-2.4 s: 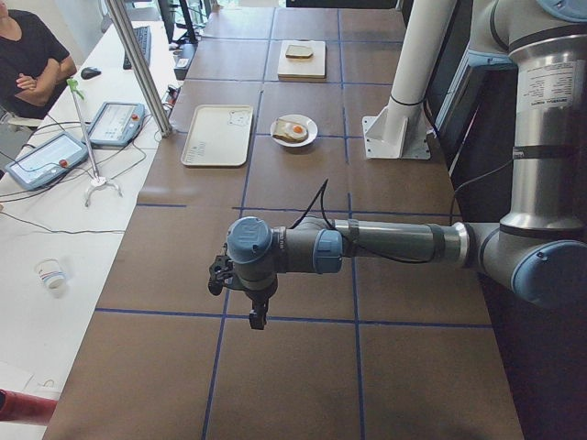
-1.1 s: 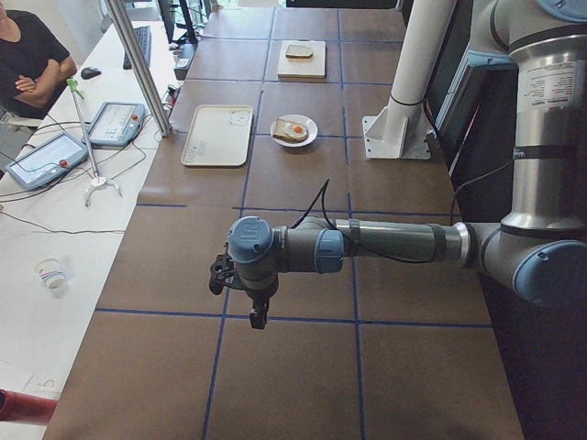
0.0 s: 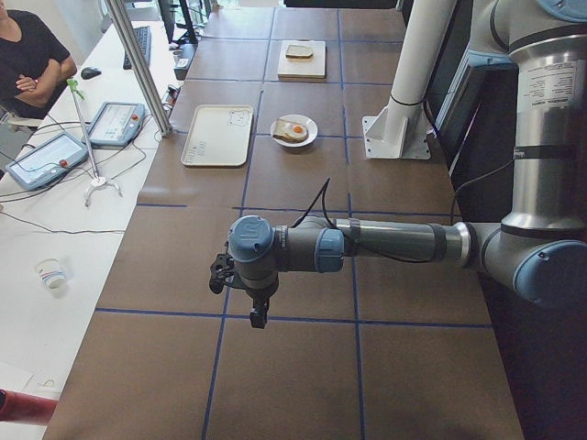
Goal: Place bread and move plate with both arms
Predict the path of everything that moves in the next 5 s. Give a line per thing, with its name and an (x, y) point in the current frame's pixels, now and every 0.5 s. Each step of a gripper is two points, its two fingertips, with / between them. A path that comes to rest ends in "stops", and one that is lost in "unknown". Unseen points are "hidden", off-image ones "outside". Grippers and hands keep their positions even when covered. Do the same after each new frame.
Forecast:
plain bread slice: (299, 51) (299, 51) (299, 51) (299, 51) (299, 51) (299, 51) (299, 51) (299, 51) (296, 50) (290, 48) (285, 47)
robot's right gripper: (287, 5)/outside (289, 16)/(291, 10) (292, 30)/(295, 24) (297, 43)/(299, 36) (300, 49)/(302, 42) (301, 51)/(303, 44) (301, 51)/(303, 47) (302, 50)/(302, 49) (302, 49)/(302, 48) (300, 46)/(300, 46) (294, 38)/(294, 38)

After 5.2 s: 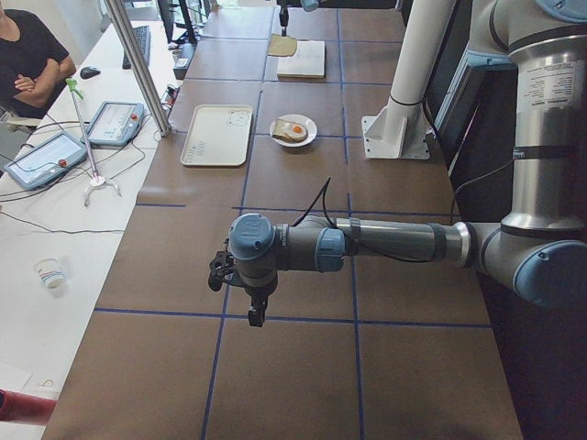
plain bread slice: (283, 46) (286, 71) (290, 96) (293, 121) (293, 124) stops
robot's left gripper: (262, 320)/(269, 287) (263, 322)/(270, 289) (263, 323)/(270, 289) (263, 323)/(270, 289) (263, 323)/(270, 290) (263, 323)/(270, 289) (263, 323)/(270, 290) (262, 322)/(269, 289) (255, 310)/(264, 278) (245, 264)/(251, 236) (251, 212)/(250, 186)
robot's right gripper: (286, 37)/(286, 37) (272, 53)/(272, 53) (280, 88)/(280, 88) (297, 113)/(297, 113) (298, 115)/(298, 115) (294, 115)/(294, 115) (296, 118)/(296, 118) (293, 114)/(293, 114) (278, 96)/(280, 96) (261, 74)/(264, 71) (265, 53)/(265, 45)

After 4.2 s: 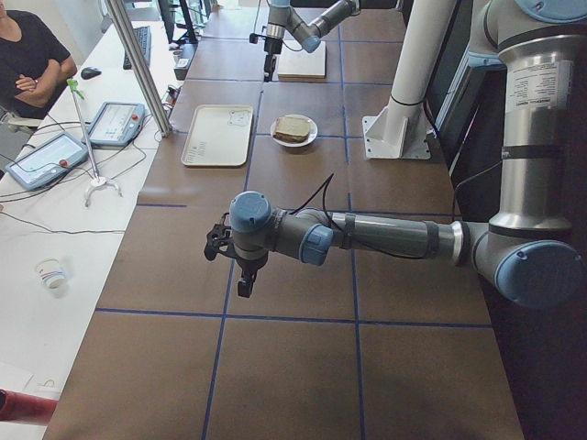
robot's left gripper: (249, 291)/(258, 262) (247, 237)/(250, 209) (254, 197)/(251, 172) (273, 166)/(268, 144) (290, 152)/(286, 137) (294, 150)/(291, 138) (294, 152)/(290, 140) (296, 152)/(293, 142) stops
robot's right gripper: (267, 84)/(270, 83) (262, 65)/(263, 59) (270, 43)/(268, 34) (276, 24)/(274, 17) (279, 22)/(278, 15) stops

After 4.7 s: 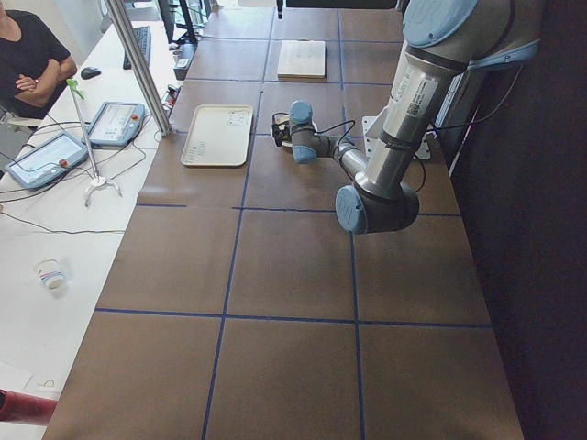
plain bread slice: (293, 127) (292, 126) (291, 125) (290, 121) (286, 114) (279, 107) (271, 100) (253, 102) (227, 113) (216, 121) (215, 122)
white round plate: (293, 130) (293, 129) (292, 128) (291, 124) (288, 118) (281, 110) (275, 102) (258, 104) (231, 115) (220, 125) (219, 127)
toast with fried egg: (291, 131) (290, 130) (290, 129) (289, 125) (286, 119) (279, 112) (271, 104) (254, 106) (227, 117) (216, 126) (215, 128)
robot's left gripper: (300, 149)/(297, 140) (299, 148)/(297, 140) (299, 146)/(297, 139) (298, 137)/(297, 134) (298, 127)/(298, 126) (296, 115)/(295, 114) (289, 109)/(288, 108) (270, 111)/(269, 110) (243, 122)/(242, 121) (234, 129)/(233, 128) (231, 134)/(231, 132)

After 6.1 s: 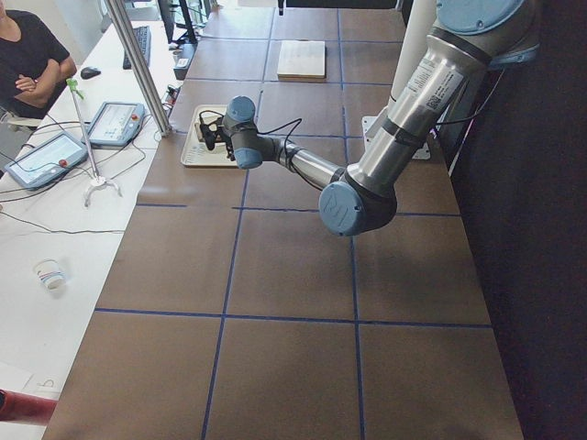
robot's left gripper: (230, 158)/(221, 137) (217, 189)/(213, 164) (200, 246)/(206, 219) (220, 299)/(229, 270) (245, 322)/(254, 289) (261, 321)/(269, 288) (278, 335)/(286, 301) (277, 334)/(285, 300) stops
robot's right gripper: (283, 16)/(283, 10) (283, 15)/(283, 8) (283, 13)/(284, 6) (286, 11)/(287, 6) (288, 9)/(289, 4) (290, 9)/(290, 3) (291, 9)/(291, 3) (292, 9)/(293, 4) (295, 7)/(295, 1) (299, 3)/outside (299, 3)/outside

